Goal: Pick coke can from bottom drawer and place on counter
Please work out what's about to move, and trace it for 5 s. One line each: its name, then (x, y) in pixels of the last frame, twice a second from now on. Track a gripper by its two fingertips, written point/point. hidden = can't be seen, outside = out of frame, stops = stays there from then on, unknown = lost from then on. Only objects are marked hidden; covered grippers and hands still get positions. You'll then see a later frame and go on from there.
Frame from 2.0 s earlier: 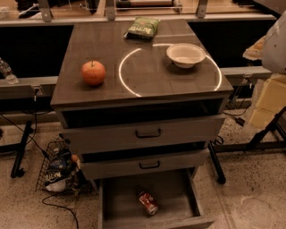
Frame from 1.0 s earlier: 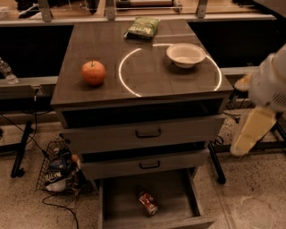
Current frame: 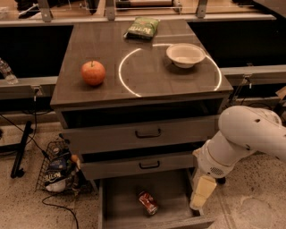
robot gripper: (194, 207)/(194, 153) (191, 208)/(192, 156) (180, 212)/(186, 166) (169, 209)/(179, 171) (158, 206)/(172, 176) (151, 210)/(167, 182) (150, 211)/(165, 184) (143, 212)/(158, 189) (140, 213)/(155, 192) (138, 212)/(153, 194) (140, 210)/(153, 196)

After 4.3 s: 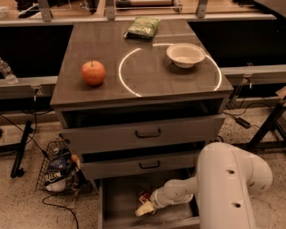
red coke can: (148, 203) (148, 203) (148, 203) (148, 202) (151, 199) (156, 194) (165, 184) (167, 184) (173, 184) (178, 176) (182, 169)
robot gripper: (138, 213)/(153, 193) (139, 211)/(153, 195) (141, 208)/(152, 198) (143, 206)/(152, 198) (145, 202)/(155, 195) (151, 198)/(161, 190) (160, 189)/(171, 179) (162, 189)/(173, 179) (168, 190)/(179, 177) (173, 184)/(184, 169) (177, 178)/(188, 161)

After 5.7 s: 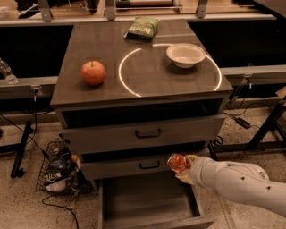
red coke can: (181, 165) (185, 152) (186, 135) (185, 116) (182, 98) (178, 89) (168, 64) (150, 53) (143, 54) (147, 59) (155, 66)
robot gripper: (176, 175)/(188, 157) (179, 163)/(191, 144) (180, 147)/(193, 126) (178, 130)/(192, 106) (173, 112)/(189, 85) (168, 104)/(184, 77) (158, 78)/(175, 52) (140, 67)/(158, 45) (132, 65)/(151, 48) (136, 68)/(155, 54) (143, 71)/(164, 62)

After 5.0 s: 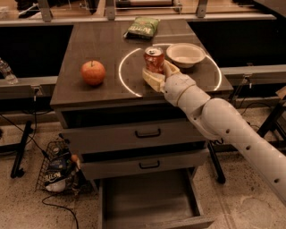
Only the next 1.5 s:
robot gripper: (143, 71)/(164, 62) (143, 83)/(177, 65) (162, 74)/(213, 40) (182, 59)/(240, 16)

